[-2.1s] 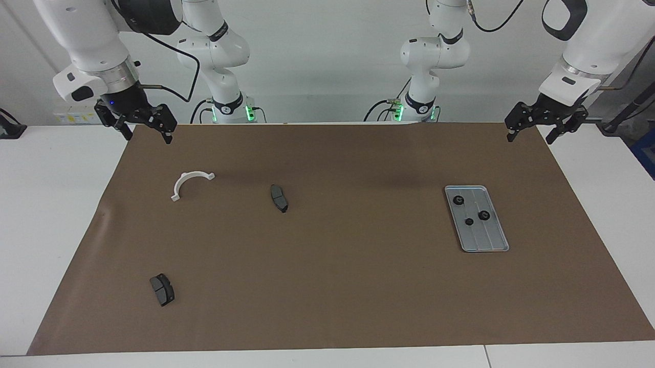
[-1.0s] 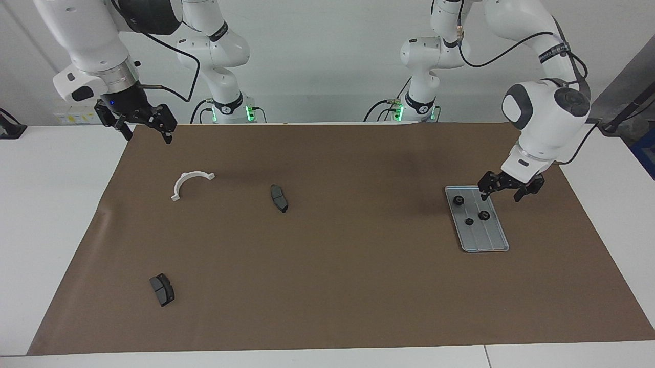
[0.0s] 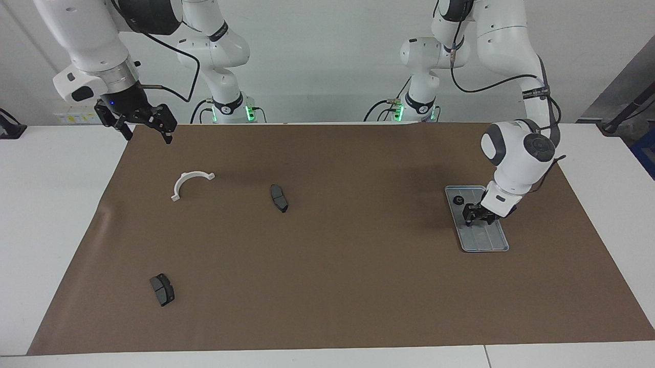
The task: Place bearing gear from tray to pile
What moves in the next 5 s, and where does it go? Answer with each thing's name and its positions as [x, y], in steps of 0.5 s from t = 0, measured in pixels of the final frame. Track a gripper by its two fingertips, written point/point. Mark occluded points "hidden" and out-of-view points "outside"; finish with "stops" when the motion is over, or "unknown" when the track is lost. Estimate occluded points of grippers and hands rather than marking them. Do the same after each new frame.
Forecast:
small black bearing gear: [469, 221] [469, 221] [469, 221] [464, 223] [428, 225] [365, 215] [353, 215] stops
robot's left gripper: [468, 225]/[487, 223] [464, 225]/[479, 223] [466, 224]/[475, 223] [473, 226]/[480, 225] [430, 230]/[437, 228] [365, 217]/[372, 216] [343, 217]/[357, 216] [366, 225]/[394, 222] [445, 219]/[474, 216] [456, 208]/[480, 202] [454, 205]/[473, 197]
robot's right gripper: [130, 137]/[167, 140] [130, 137]/[167, 140] [130, 137]/[167, 140] [130, 137]/[167, 140] [130, 137]/[167, 140] [130, 137]/[167, 140] [130, 137]/[167, 140] [130, 137]/[167, 140] [130, 137]/[167, 140] [149, 140]/[185, 141] [262, 161]/[294, 160]

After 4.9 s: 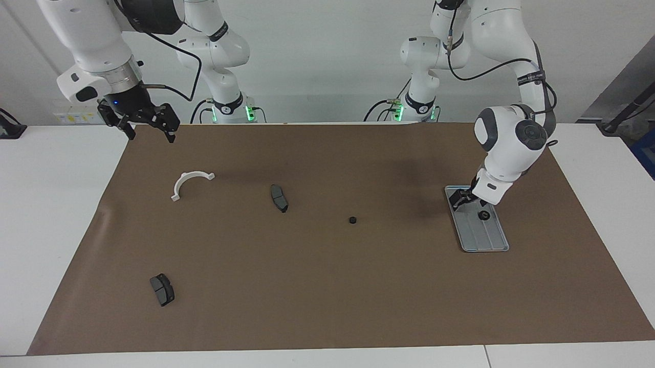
small black bearing gear: [353, 220] [353, 220] [353, 220] [353, 220] [353, 220] [353, 220] [353, 220] [353, 220] [350, 222] [265, 234] [236, 261]
black bearing gear: [458, 199] [458, 199] [458, 199] [458, 199] [461, 202] [469, 210] [464, 212] [469, 215] [471, 216] [388, 203] [351, 204]
robot's left gripper: [455, 206]/[474, 198] [454, 204]/[469, 197] [455, 205]/[466, 199] [456, 204]/[463, 200] [467, 209]/[475, 205] [465, 215]/[473, 212] [463, 217]/[472, 214] [471, 220]/[480, 217] [449, 218]/[459, 215] [380, 205]/[390, 204] [347, 209]/[357, 209]
robot's right gripper: [225, 152]/[260, 152] [307, 187]/[336, 187] [335, 207]/[362, 207] [341, 217]/[368, 214] [343, 218]/[363, 216] [345, 218]/[360, 217] [346, 219]/[359, 217] [349, 219]/[355, 219] [330, 213]/[337, 212] [258, 227]/[265, 226] [235, 260]/[242, 259]

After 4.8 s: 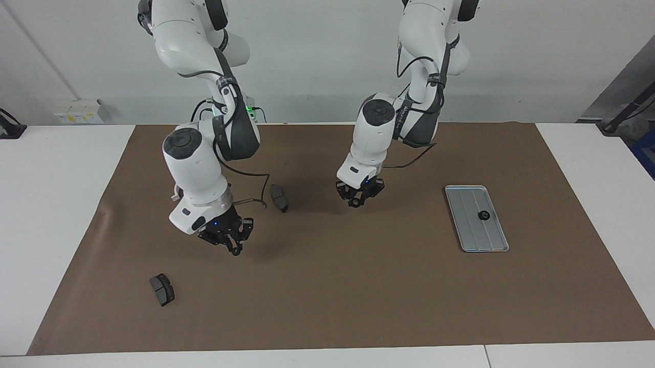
small black bearing gear: [235, 252] [237, 272] [233, 276] stops
robot's left gripper: [351, 205]/[361, 204] [341, 208]/[351, 208] [334, 207]/[357, 206] [394, 226]/[420, 221] [477, 226]/[505, 224] [478, 222]/[502, 221] [480, 225]/[495, 223] [486, 224]/[490, 224] [484, 224]/[493, 223] [477, 219]/[493, 216] [475, 214]/[488, 211]
robot's right gripper: [232, 248]/[239, 246] [233, 270]/[240, 269] [226, 274]/[233, 272] [221, 267]/[251, 263] [285, 232]/[317, 229] [332, 213]/[360, 210] [335, 207]/[361, 204] [337, 210]/[360, 207] [339, 211]/[359, 208] [340, 211]/[355, 209] [340, 212]/[350, 211]

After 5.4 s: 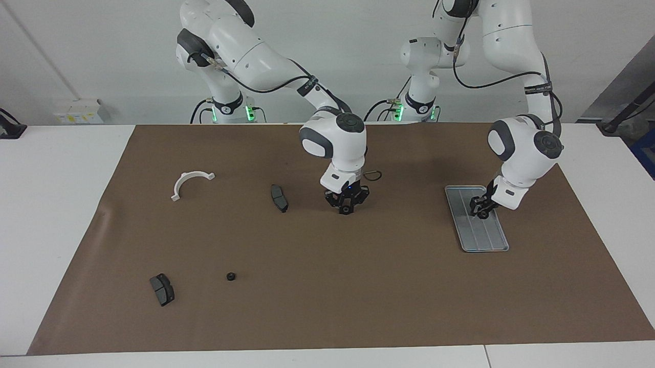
black bearing gear: [346, 210] [250, 230] [223, 236] [206, 241] [191, 245] stops
black bearing gear: [482, 215] [484, 219] [471, 224] [411, 218] [343, 212] stops
robot's left gripper: [477, 214]/[485, 212] [479, 219]/[488, 217] [410, 221]/[418, 218] [342, 209]/[351, 208] [330, 209]/[352, 206] [381, 227]/[405, 218] [466, 211]/[494, 204] [498, 162]/[532, 160] [490, 143]/[524, 143] [488, 151]/[522, 150] [490, 150]/[524, 149]
robot's right gripper: [321, 217]/[332, 216] [243, 232]/[254, 230] [186, 244]/[197, 240] [185, 248]/[196, 244] [177, 246]/[208, 238] [232, 222]/[263, 218] [301, 197]/[331, 195] [323, 207]/[350, 206] [330, 213]/[357, 211] [332, 215]/[354, 213] [335, 215]/[348, 214]

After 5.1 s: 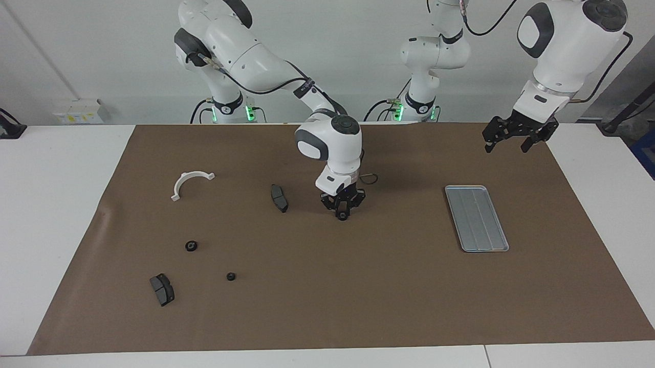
black bearing gear: [343, 216] [339, 217] [288, 204] [245, 210] [221, 220] stops
robot's right gripper: [337, 215]/[347, 214] [335, 217]/[345, 216] [289, 204]/[300, 203] [228, 212]/[239, 210] [216, 220]/[226, 218] [219, 224]/[229, 222] [207, 221]/[235, 216] [190, 204]/[222, 199] [171, 167]/[206, 165] [143, 137]/[179, 139] [140, 137]/[177, 139]

